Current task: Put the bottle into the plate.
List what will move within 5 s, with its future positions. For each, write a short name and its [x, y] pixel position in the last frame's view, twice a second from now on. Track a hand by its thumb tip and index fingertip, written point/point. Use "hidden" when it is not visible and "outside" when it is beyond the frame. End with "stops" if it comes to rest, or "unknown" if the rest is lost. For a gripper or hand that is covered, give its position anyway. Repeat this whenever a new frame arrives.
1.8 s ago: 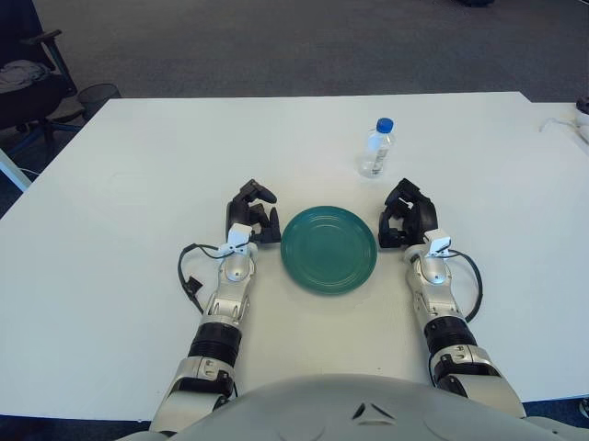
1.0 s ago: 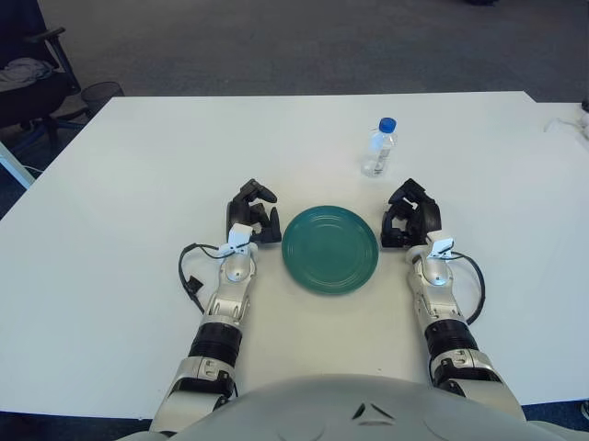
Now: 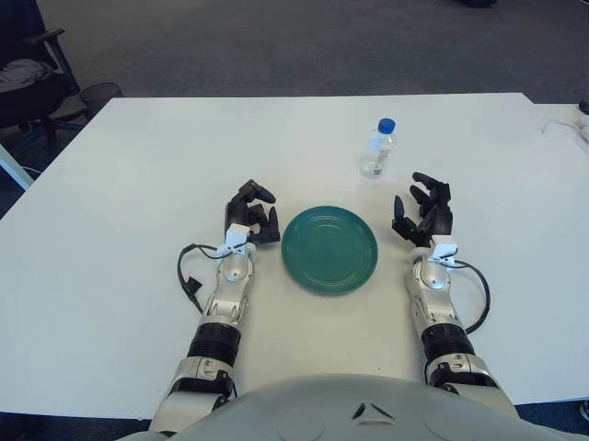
hand on the right: [398, 197]/[414, 175] [398, 193]/[440, 168] [390, 190]/[438, 164] [370, 181]/[418, 154] [358, 180]/[402, 150] [346, 179]/[386, 145] [358, 174]/[399, 146] [370, 168]/[413, 147] [378, 163]/[422, 147] [370, 162]/[412, 145] [362, 161]/[402, 142]

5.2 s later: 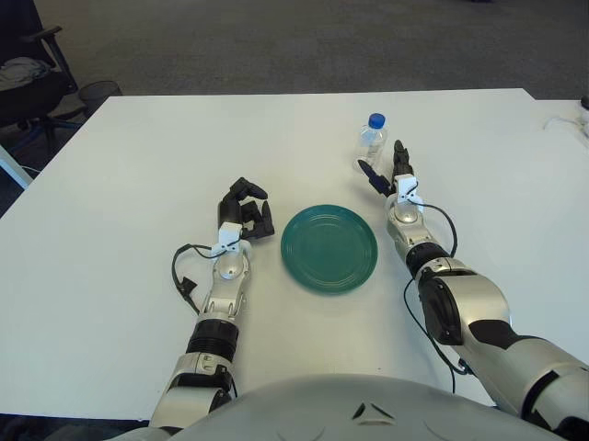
hand on the right: [359, 161]/[398, 141] [357, 160]/[396, 141] [357, 160]/[396, 141] [359, 157]/[397, 140] [356, 156]/[394, 139] [354, 155]/[392, 138] [352, 155]/[390, 138] [351, 153]/[388, 137] stops

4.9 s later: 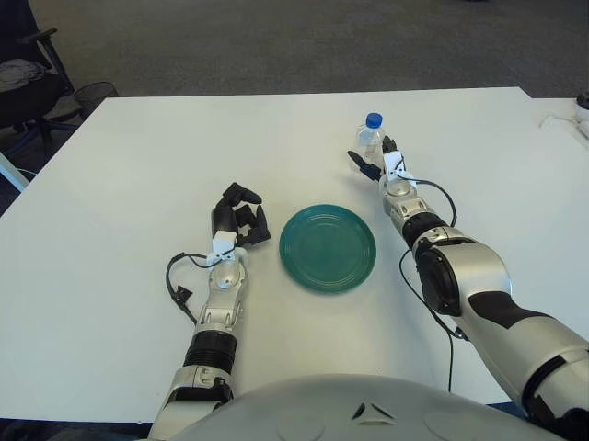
clear plastic bottle with blue cap: [369, 146] [361, 147] [349, 149] [339, 152] stops
hand on the right: [349, 152]/[386, 137] [353, 152]/[377, 144] [356, 152]/[369, 152] [358, 153]/[366, 159] [361, 154]/[367, 160] [360, 155]/[367, 160] [353, 156]/[363, 155] [344, 156]/[361, 145] [335, 158]/[358, 139] [327, 163]/[354, 139] [322, 166]/[351, 141]

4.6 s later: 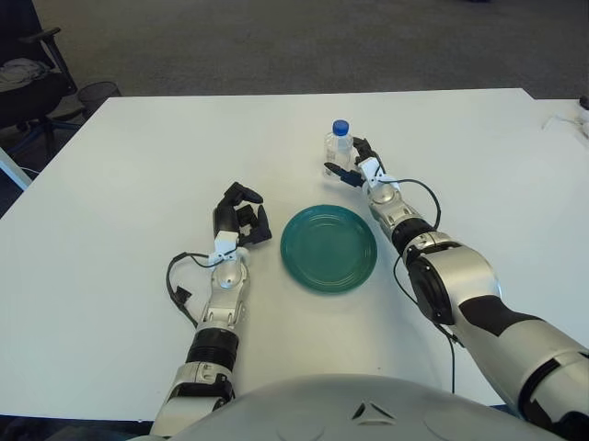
clear plastic bottle with blue cap: [339, 152] [335, 152] [332, 152] [329, 152] [323, 153] [305, 156] [289, 159] [281, 162] [274, 165] [270, 167] [267, 168]
hand on the right: [325, 164]/[353, 139] [321, 167]/[350, 141] [317, 169]/[347, 144] [315, 169]/[344, 144] [310, 172]/[338, 146] [298, 186]/[320, 152] [287, 198]/[304, 158] [284, 202]/[296, 162] [284, 205]/[289, 168] [285, 207]/[287, 171] [284, 210]/[284, 174]

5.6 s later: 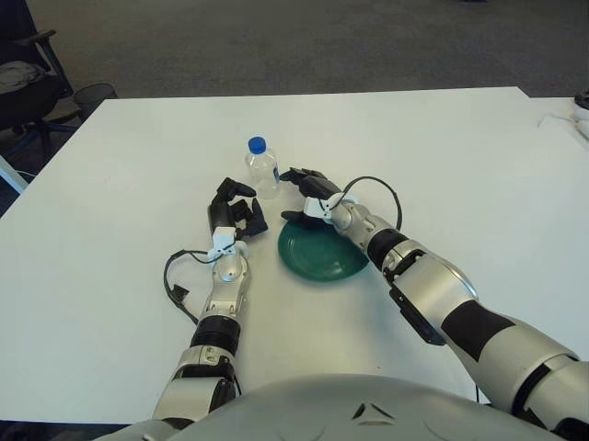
hand on the left: [255, 199]/[255, 194] [255, 199]/[255, 194] [255, 198]/[256, 193] [257, 198]/[257, 193] [257, 198]/[257, 192] [257, 199]/[257, 193] [256, 200]/[257, 195] [257, 200]/[258, 195] [260, 198]/[257, 191] [263, 195]/[256, 187] [263, 193]/[245, 179]
hand on the right: [283, 214]/[281, 177] [282, 215]/[280, 179] [286, 206]/[282, 175] [298, 182]/[292, 162] [320, 167]/[315, 152] [361, 157]/[355, 143] [389, 170]/[385, 153] [398, 184]/[395, 162] [392, 190]/[390, 171] [382, 195]/[380, 181] [375, 198]/[373, 187]

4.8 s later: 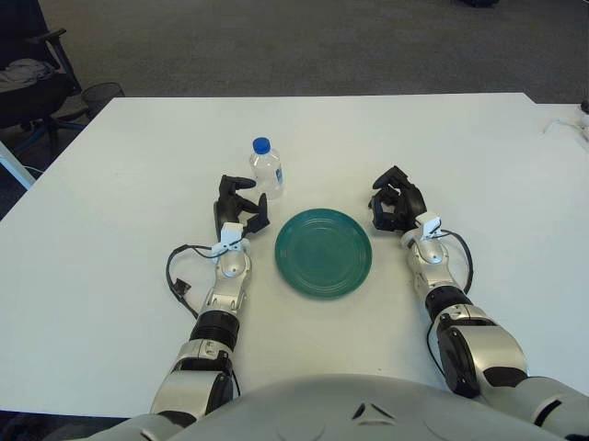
hand on the left: [264, 194]/[255, 184] [262, 192]/[231, 172] [264, 194]/[223, 171] [269, 194]/[229, 170] [281, 186]/[239, 158] [291, 184]/[249, 152] [292, 183]/[249, 152] [286, 181]/[244, 152] [281, 179]/[238, 152] [280, 174]/[237, 149] [280, 170]/[237, 147]

